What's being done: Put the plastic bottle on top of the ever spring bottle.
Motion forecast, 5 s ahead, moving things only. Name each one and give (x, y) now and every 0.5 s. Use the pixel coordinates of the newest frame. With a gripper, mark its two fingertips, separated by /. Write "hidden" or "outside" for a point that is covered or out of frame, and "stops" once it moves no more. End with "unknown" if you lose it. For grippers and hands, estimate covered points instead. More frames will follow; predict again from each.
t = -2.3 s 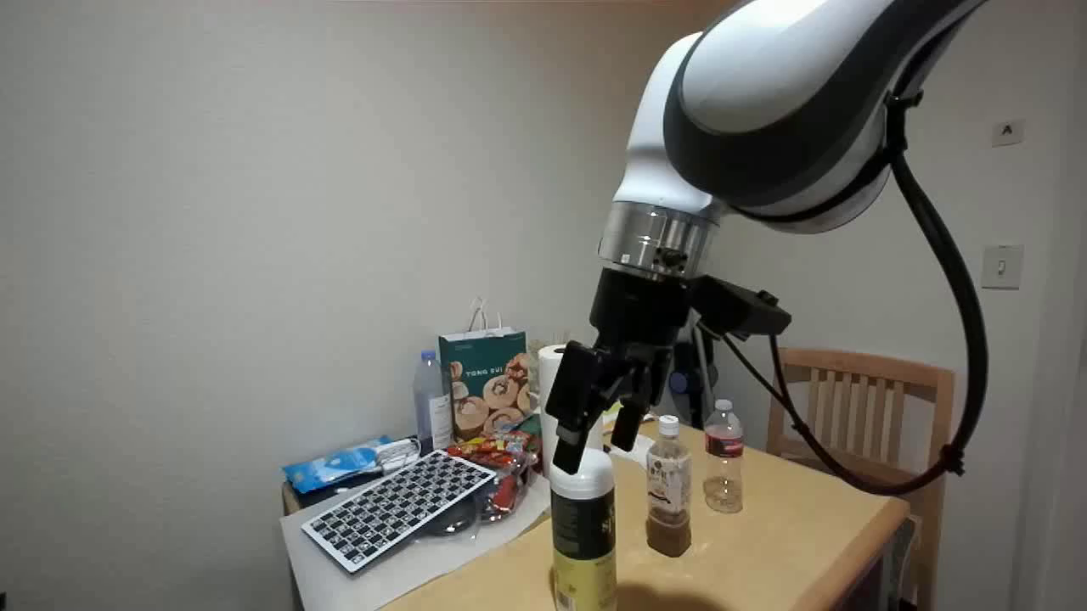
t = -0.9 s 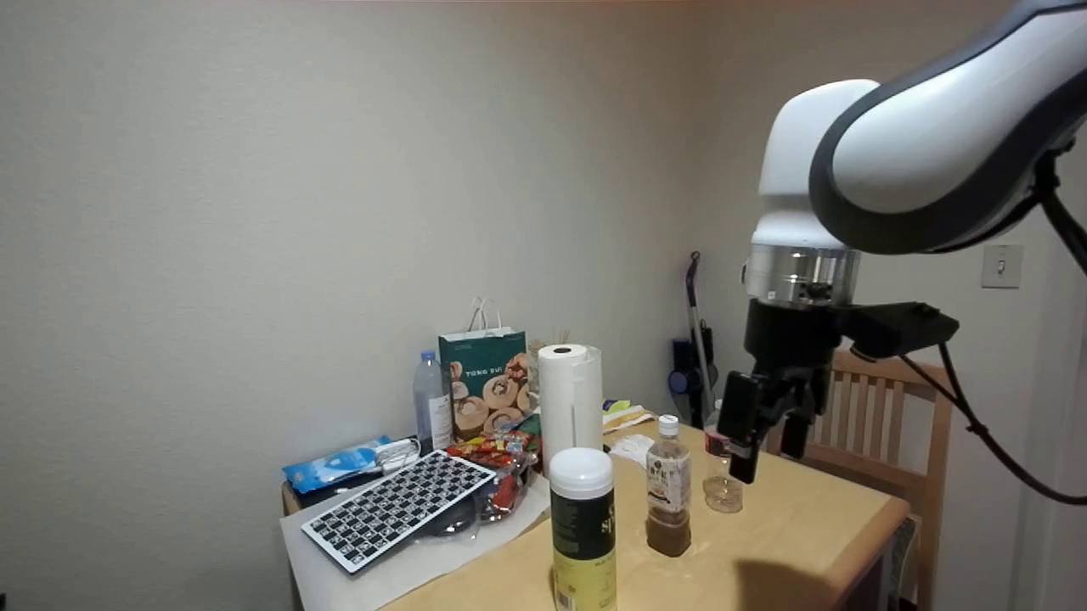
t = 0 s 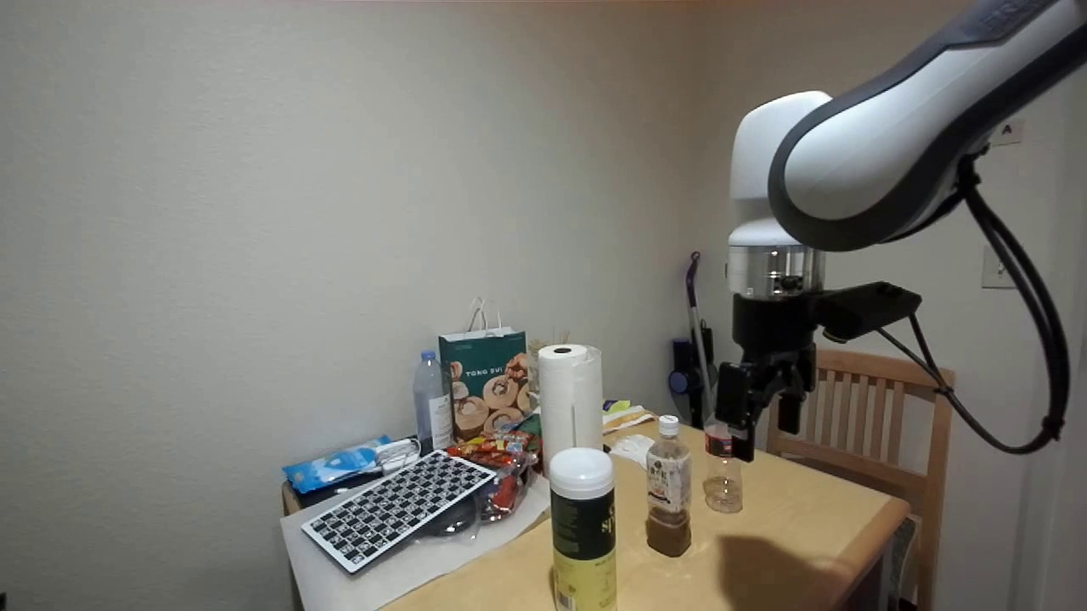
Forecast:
gripper: (789, 434)/(745, 459) (747, 414)/(705, 438) (744, 416)/(703, 439) (714, 410)/(676, 430) (711, 411)/(673, 431) (704, 412)/(670, 431) (683, 422)/(656, 442) (671, 431)/(650, 448) (666, 434)/(656, 443) (670, 429)/(652, 443) (673, 426)/(646, 447)

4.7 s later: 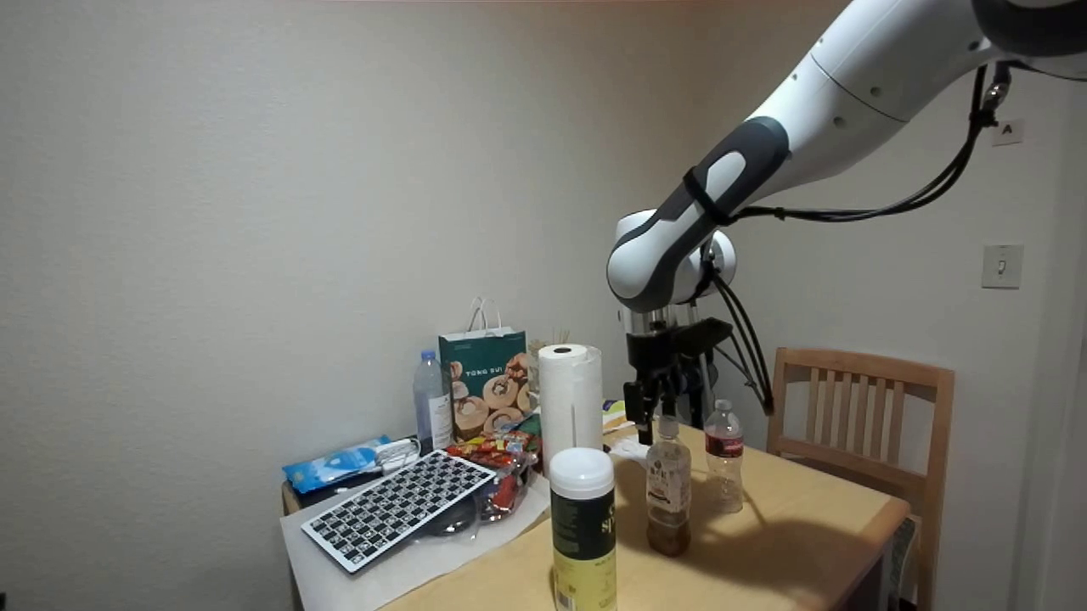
plastic bottle of brown tea: (669, 491) (669, 491) (669, 491) (669, 491) (669, 491) (669, 491) (669, 491) (669, 491) (669, 491) (670, 491) (660, 466)

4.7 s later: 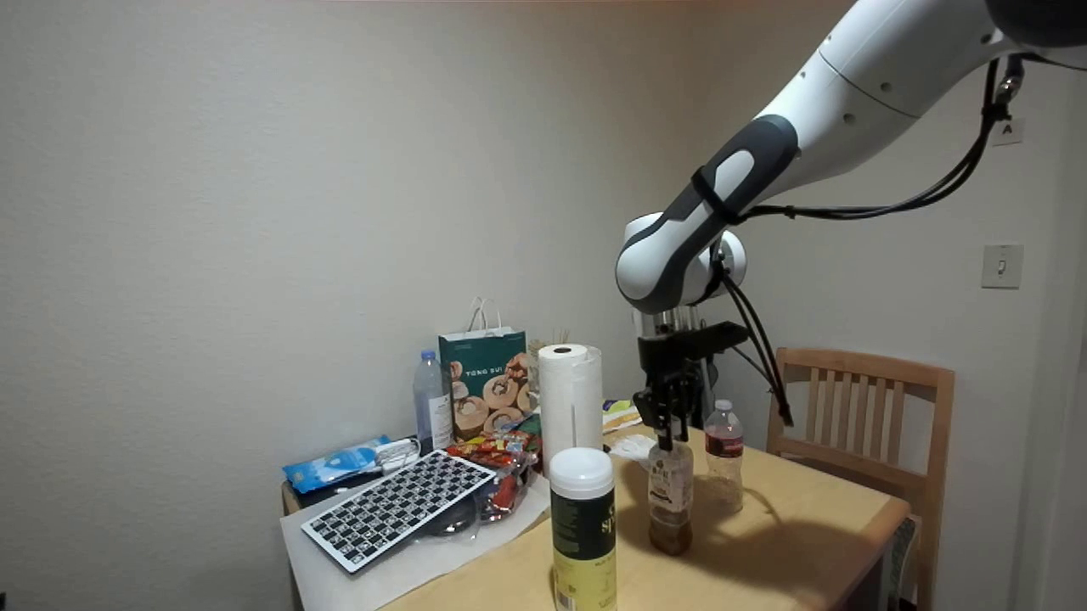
plastic bottle of brown tea: (671, 491) (650, 445) (644, 416) (626, 394) (613, 371) (609, 361) (592, 365) (575, 375) (569, 385) (574, 388) (577, 390)
gripper: (682, 441)/(668, 449) (666, 406)/(653, 413) (659, 355)/(645, 361) (651, 350)/(637, 355) (623, 305)/(610, 310) (615, 293)/(603, 299) (608, 302)/(596, 310) (583, 309)/(570, 315) (580, 319)/(566, 325) (585, 322)/(572, 328) (588, 326)/(575, 333)

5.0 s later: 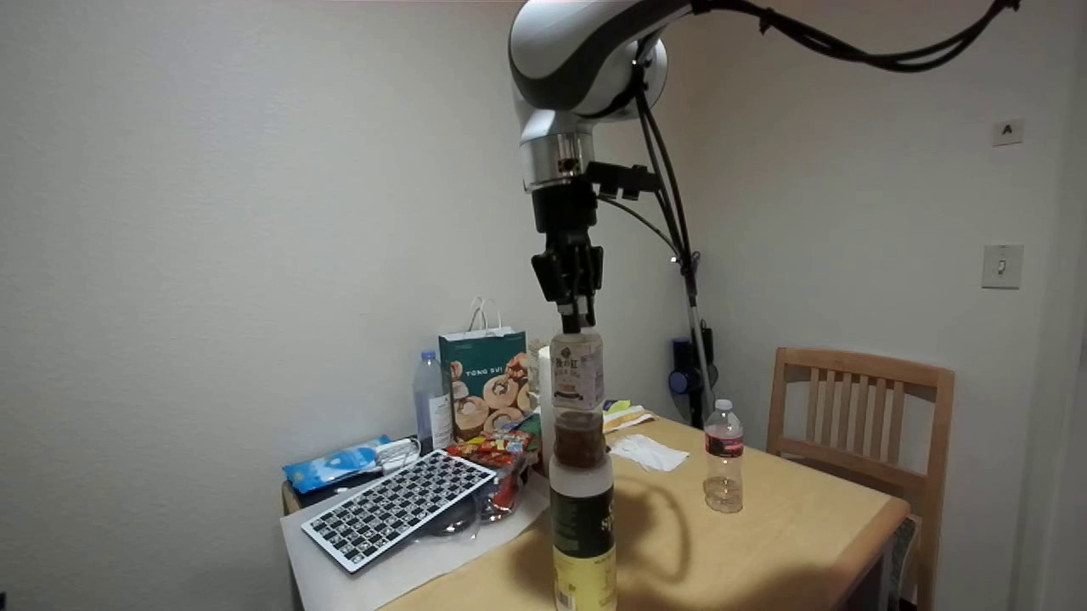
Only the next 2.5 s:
gripper: (588, 326)/(575, 333) (585, 326)/(572, 332) (585, 324)/(568, 332) (593, 324)/(562, 339) (593, 318)/(561, 333) (596, 269)/(567, 285)

